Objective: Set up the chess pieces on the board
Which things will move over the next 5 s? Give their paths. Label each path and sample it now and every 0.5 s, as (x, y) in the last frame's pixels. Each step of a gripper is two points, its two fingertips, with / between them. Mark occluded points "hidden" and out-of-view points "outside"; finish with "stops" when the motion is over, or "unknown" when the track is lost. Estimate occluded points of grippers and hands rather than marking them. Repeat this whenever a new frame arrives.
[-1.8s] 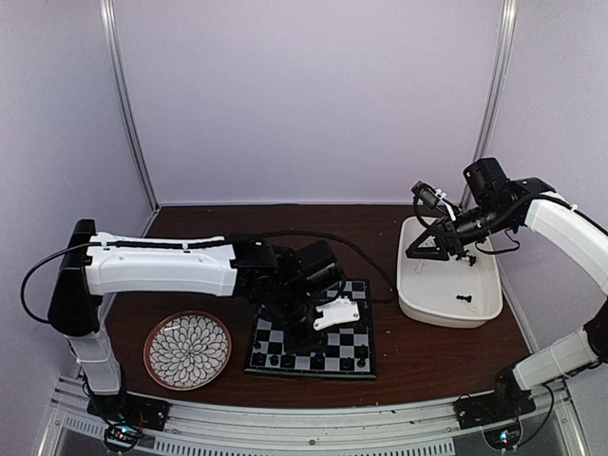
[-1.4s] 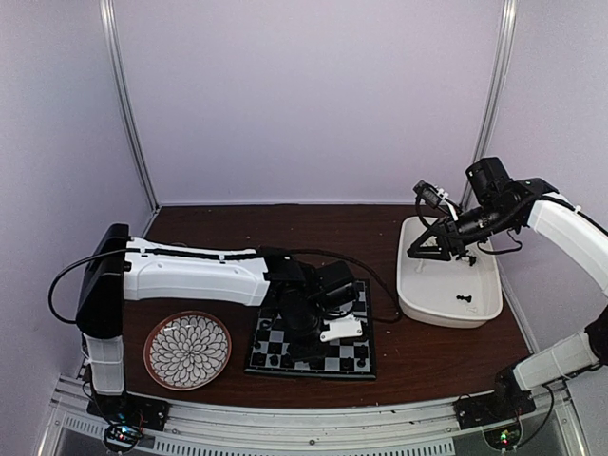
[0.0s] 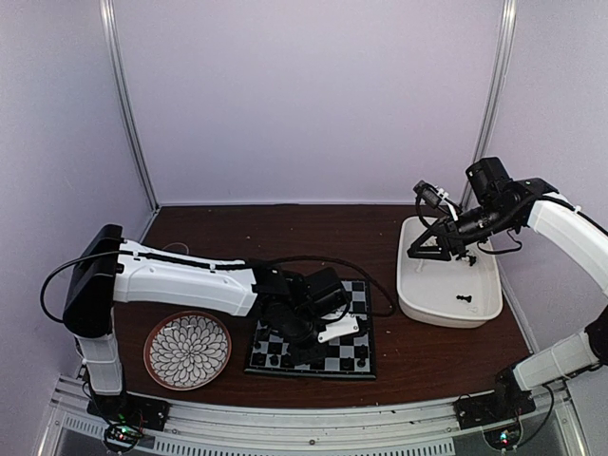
left gripper: (322, 359)/(315, 359) (322, 360)/(315, 359) (322, 360)/(315, 359) (322, 360)/(315, 359) (322, 360)/(315, 359) (323, 360)/(315, 359) (327, 347)/(314, 344) (336, 296)/(324, 291) (338, 295)/(327, 290) (343, 304)/(332, 299) (344, 305)/(333, 299)
right gripper: (409, 256)/(408, 251) (409, 256)/(408, 251) (409, 258)/(407, 253) (409, 258)/(407, 253) (409, 259)/(407, 253) (409, 259)/(407, 254) (415, 254)/(413, 249) (446, 236)/(442, 232) (462, 279)/(457, 275) (469, 293)/(464, 290) (468, 301)/(463, 297)

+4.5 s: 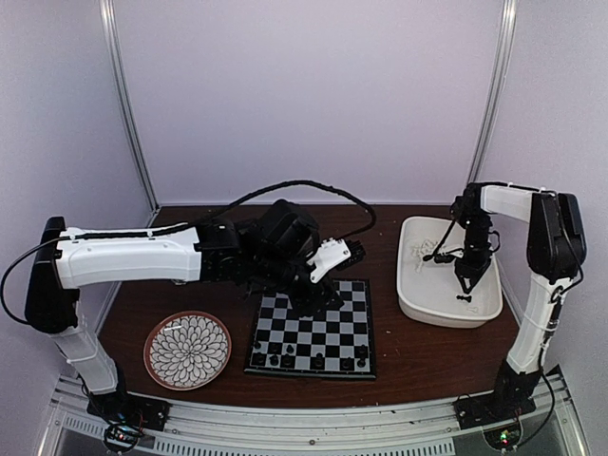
black chess piece: (464, 298) (464, 298) (465, 297) (444, 256) (419, 234) (397, 245) (393, 248) (392, 249) (348, 301) (311, 343) (300, 356)
left gripper: (343, 305)/(333, 299) (344, 305)/(333, 299) (345, 303)/(333, 297) (362, 283)/(353, 276) (378, 265)/(372, 258) (389, 250)/(384, 245) (389, 245)/(386, 239) (392, 248)/(390, 244) (350, 300)/(347, 297) (315, 343)/(310, 340) (303, 357)/(297, 355)
right gripper: (469, 294)/(465, 291) (468, 302)/(463, 297) (470, 304)/(466, 299) (449, 266)/(446, 260) (423, 246)/(420, 241) (401, 256)/(398, 250) (397, 258)/(395, 252) (397, 260)/(395, 251) (409, 247)/(406, 240) (416, 238)/(414, 232) (415, 239)/(412, 234)

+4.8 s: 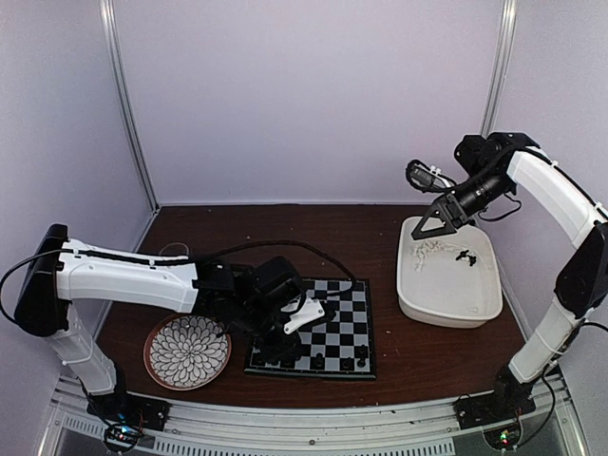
left gripper: (302, 356)/(296, 354) (304, 358)/(298, 356) (305, 359)/(299, 357) (305, 360)/(299, 358) (306, 360)/(299, 358) (308, 356)/(299, 353) (317, 323)/(307, 319) (325, 297)/(315, 291) (327, 303)/(317, 297) stops
right gripper: (415, 239)/(412, 234) (414, 239)/(411, 234) (413, 239)/(410, 234) (413, 241)/(410, 235) (412, 242)/(409, 236) (414, 243)/(411, 238) (432, 242)/(428, 239) (449, 241)/(445, 240) (461, 241)/(455, 243) (463, 253)/(456, 252) (464, 256)/(457, 254)

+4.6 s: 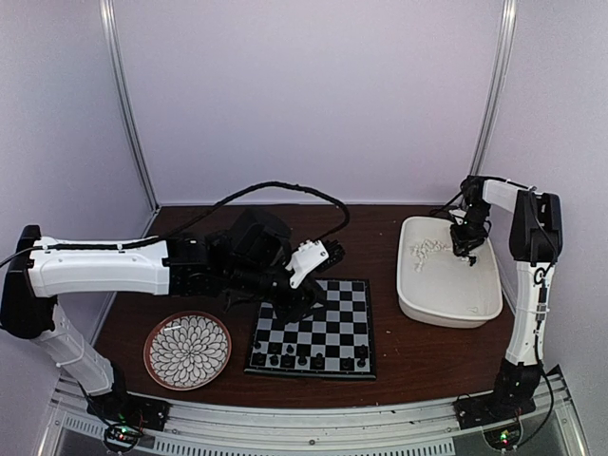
black pawn: (462, 255) (465, 255) (467, 256) (468, 256) (468, 256) (468, 256) (468, 256) (468, 256) (468, 256) (469, 258) (470, 264)
right gripper: (464, 256)/(456, 255) (464, 256)/(457, 254) (465, 255)/(458, 254) (461, 253)/(454, 253) (465, 248)/(459, 247) (464, 249)/(459, 248) (462, 250)/(456, 250) (462, 256)/(456, 256) (464, 256)/(459, 256) (466, 259)/(460, 260) (464, 267)/(458, 268)

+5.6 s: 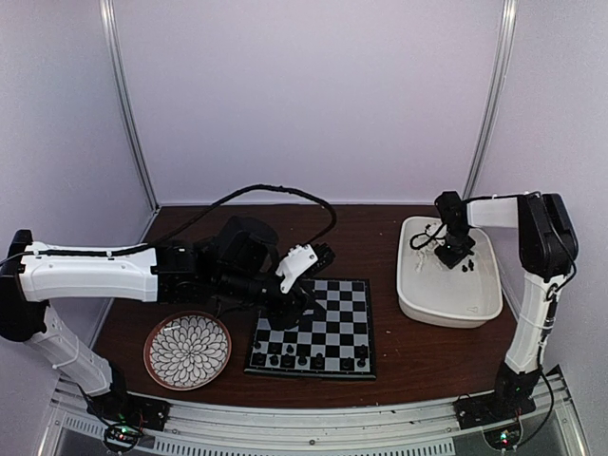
white pawn: (441, 265) (454, 276) (439, 274) (441, 268) (449, 270) (451, 278) (441, 274) (435, 270) (437, 266) stops
left gripper: (325, 313)/(314, 308) (325, 313)/(314, 308) (326, 313)/(315, 308) (326, 313)/(315, 308) (326, 313)/(316, 307) (330, 309)/(319, 303) (335, 305)/(324, 300) stops
right gripper: (455, 266)/(449, 269) (465, 265)/(459, 266) (465, 269)/(458, 268) (467, 270)/(460, 269) (469, 272)/(463, 270) (470, 271)/(464, 270) (467, 273)/(461, 272) stops

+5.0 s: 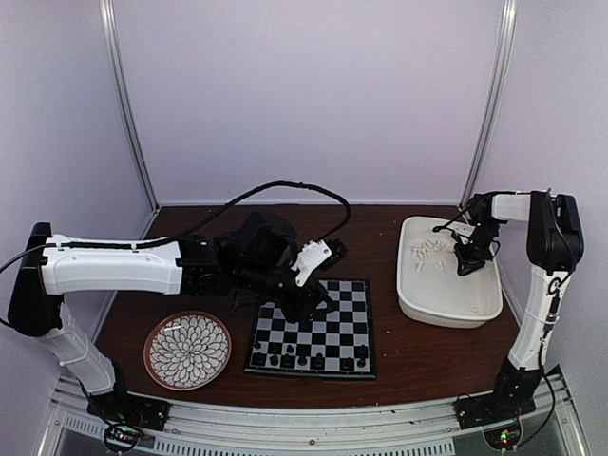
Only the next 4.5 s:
black pawn: (462, 273) (457, 252) (401, 249) (388, 260) (385, 256) (384, 258) (383, 259) (383, 259) (343, 278) (310, 325)
left gripper: (336, 307)/(326, 301) (333, 297)/(323, 292) (362, 254)/(360, 249) (374, 250)/(372, 246) (379, 263)/(377, 258) (381, 258)/(379, 254) (382, 260)/(380, 257) (382, 260)/(381, 257) (343, 277)/(341, 275) (312, 325)/(307, 322)
right gripper: (464, 276)/(459, 274) (462, 257)/(459, 252) (402, 255)/(400, 250) (391, 269)/(389, 263) (387, 265)/(385, 258) (384, 267)/(383, 259) (383, 269)/(382, 260) (384, 277)/(384, 258) (411, 271)/(416, 241) (409, 272)/(414, 243)

